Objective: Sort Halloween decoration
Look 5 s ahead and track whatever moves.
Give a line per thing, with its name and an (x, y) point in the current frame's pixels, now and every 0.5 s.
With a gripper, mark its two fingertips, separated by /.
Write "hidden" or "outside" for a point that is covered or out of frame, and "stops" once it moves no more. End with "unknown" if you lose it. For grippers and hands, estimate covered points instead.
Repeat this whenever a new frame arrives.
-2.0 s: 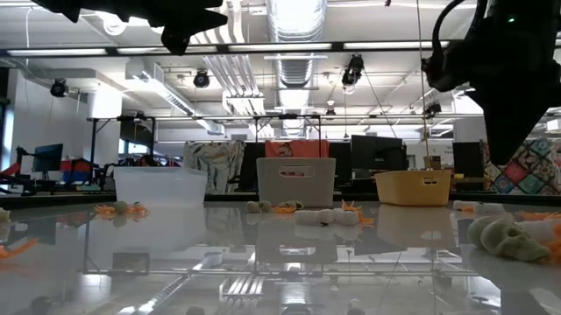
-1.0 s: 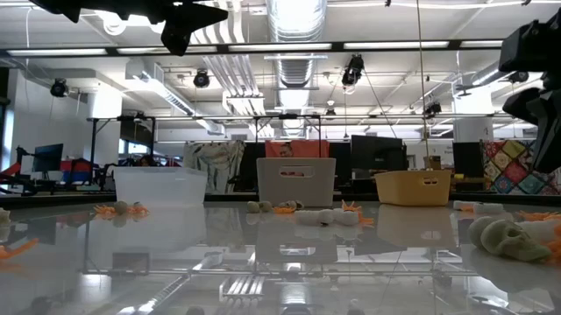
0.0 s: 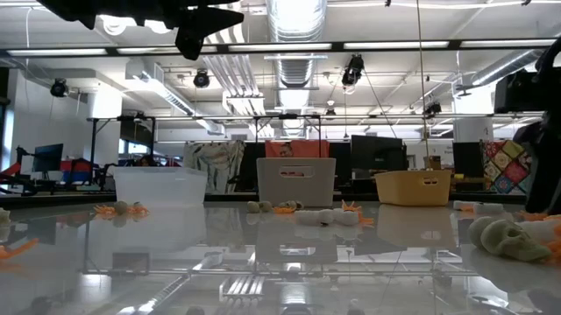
orange toy spider: (536, 215) (533, 216) (529, 216) (528, 216) (528, 216) (528, 216) (527, 216) (527, 216) (526, 216) (515, 193) (465, 211)
robot's left gripper: (241, 16)/outside (241, 17)/outside (241, 17)/outside (241, 18)/(238, 1) (241, 18)/(237, 0) (237, 5)/outside stops
robot's right gripper: (559, 221)/(536, 213) (547, 221)/(536, 217) (541, 219)/(538, 218) (527, 192)/(525, 192) (509, 174)/(507, 174) (503, 182)/(500, 182) (518, 192)/(501, 191) (532, 232)/(515, 225) (528, 232)/(522, 229) (499, 184)/(498, 184) (467, 127)/(466, 128)

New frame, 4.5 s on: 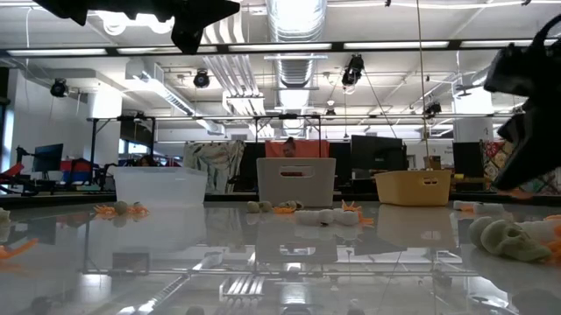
orange toy spider: (515, 193) (465, 211) (463, 212) (464, 213) (465, 214) (488, 214) (498, 214) stops
robot's left gripper: (237, 6)/outside (237, 6)/outside (237, 5)/outside (237, 5)/outside (237, 6)/outside (237, 6)/outside (247, 11)/outside (302, 33)/(302, 17) (373, 72)/(380, 62) (409, 106)/(421, 99) (419, 126)/(431, 122)
robot's right gripper: (499, 184)/(498, 184) (467, 127)/(466, 128) (454, 161)/(455, 162) (460, 177)/(462, 178) (463, 210)/(464, 209) (503, 212)/(504, 212) (512, 156)/(510, 157) (507, 172)/(502, 171) (516, 170)/(504, 170) (524, 170)/(502, 171) (534, 190)/(509, 187)

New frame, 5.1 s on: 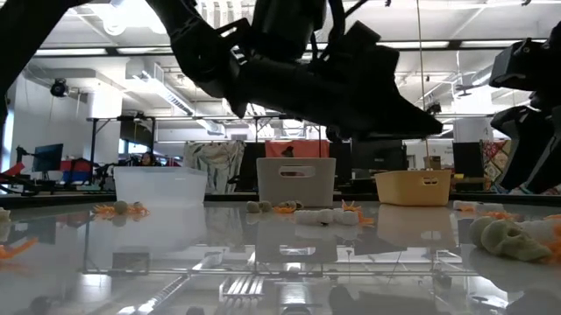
orange toy spider: (498, 214) (498, 214) (498, 214) (498, 214) (498, 214) (498, 214) (497, 214) (490, 213) (484, 211) (479, 209) (480, 207)
robot's left gripper: (424, 130)/(437, 126) (444, 150)/(459, 149) (461, 166)/(478, 166) (462, 161)/(479, 161) (476, 176)/(495, 175) (476, 177)/(495, 176) (476, 176)/(495, 176) (476, 176)/(495, 176) (473, 159)/(492, 156) (439, 194)/(457, 188) (460, 185)/(480, 177)
robot's right gripper: (535, 191)/(509, 188) (522, 207)/(499, 203) (519, 212)/(496, 207) (527, 212)/(502, 208) (524, 203)/(499, 200) (512, 204)/(491, 199) (508, 213)/(488, 209) (505, 234)/(491, 229) (500, 231)/(497, 230) stops

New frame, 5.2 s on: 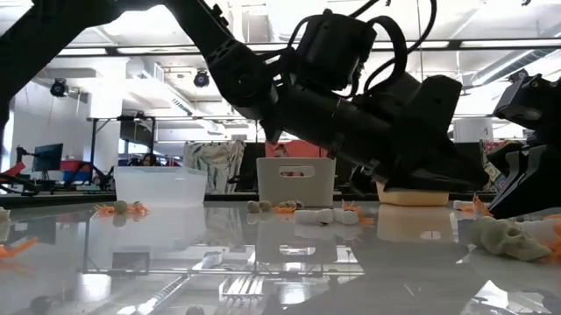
orange toy spider: (480, 207) (481, 209) (482, 210) (481, 185) (372, 177) (262, 169) (174, 163) hidden hidden hidden hidden
robot's left gripper: (460, 179)/(480, 171) (476, 202)/(496, 195) (481, 203)/(483, 202) (477, 170)/(477, 169) (394, 112)/(394, 112) (206, 126)/(206, 126) (171, 160)/(171, 160) (167, 159)/(172, 160) (210, 103)/(213, 101) (204, 52)/(203, 45) (202, 51)/(201, 43)
robot's right gripper: (497, 230)/(497, 230) (493, 225)/(493, 225) (492, 222)/(492, 222) (495, 195)/(484, 195) (460, 102)/(452, 114) (414, 79)/(418, 87) (401, 100)/(408, 104) (395, 96)/(404, 102) (367, 86)/(377, 102) (483, 142)/(484, 141) (500, 180)/(486, 177)

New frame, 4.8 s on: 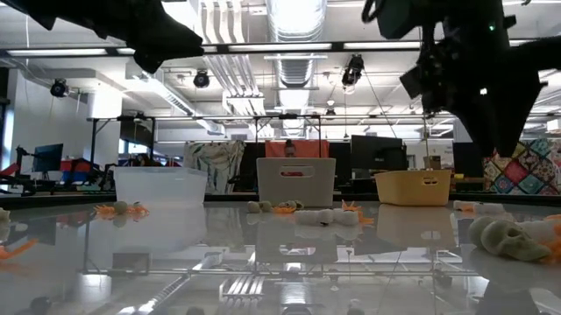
white toy ghost: (488, 209) (488, 209) (489, 209) (482, 204) (388, 148) (334, 142) (295, 150) hidden hidden hidden hidden
robot's left gripper: (202, 51)/(200, 43) (203, 49)/(202, 41) (208, 52)/(207, 44) (209, 51)/(208, 43) (210, 49)/(209, 42) (214, 43)/(213, 36) (211, 55)/(210, 47) (181, 103)/(183, 94) (67, 134)/(69, 128) outside outside
robot's right gripper: (506, 157)/(490, 157) (499, 200)/(488, 196) (488, 212)/(481, 210) (481, 205)/(481, 205) (389, 140)/(389, 140) (302, 123)/(302, 123) (285, 141)/(285, 141) (286, 116)/(286, 117) stops

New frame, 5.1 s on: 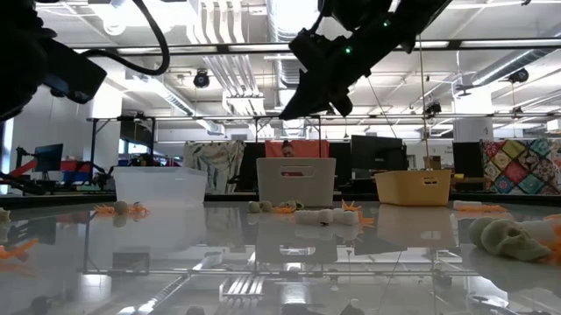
orange toy spider: hidden hidden hidden hidden hidden hidden hidden hidden hidden (151, 100) (170, 149)
robot's left gripper: outside outside outside outside outside outside outside outside (76, 91)/(76, 91) (167, 98)/(167, 98) (175, 146)/(175, 146)
robot's right gripper: (284, 116)/(284, 116) (284, 116)/(284, 116) (283, 115)/(283, 115) (283, 115)/(283, 115) (283, 115)/(283, 115) (283, 115)/(283, 115) (283, 115)/(283, 115) (283, 115)/(283, 115) (295, 104)/(295, 104) (299, 93)/(299, 93) (312, 107)/(312, 107)

